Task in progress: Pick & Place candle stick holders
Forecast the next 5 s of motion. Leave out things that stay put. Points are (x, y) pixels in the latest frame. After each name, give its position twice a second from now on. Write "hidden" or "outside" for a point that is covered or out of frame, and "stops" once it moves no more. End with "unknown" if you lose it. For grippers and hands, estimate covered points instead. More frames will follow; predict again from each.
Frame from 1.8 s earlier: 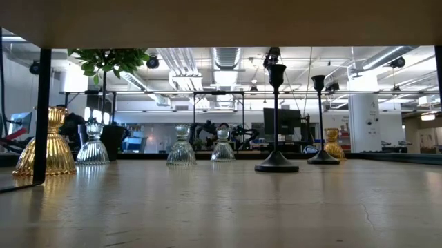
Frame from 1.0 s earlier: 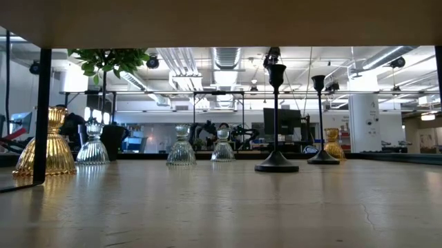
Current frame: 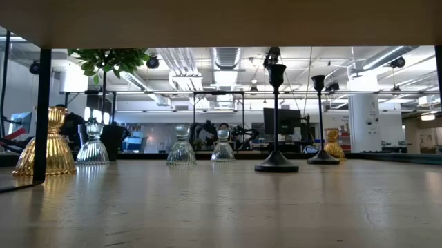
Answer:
black metal candlestick holder: (321, 121) (321, 121) (321, 121) (321, 121) (321, 121) (321, 121) (321, 121) (321, 121) (321, 121) (321, 121) (321, 110)

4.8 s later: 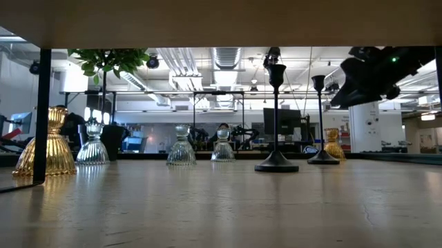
black metal candlestick holder: (321, 121) (320, 93) (320, 66) (319, 39) hidden hidden hidden hidden hidden hidden hidden

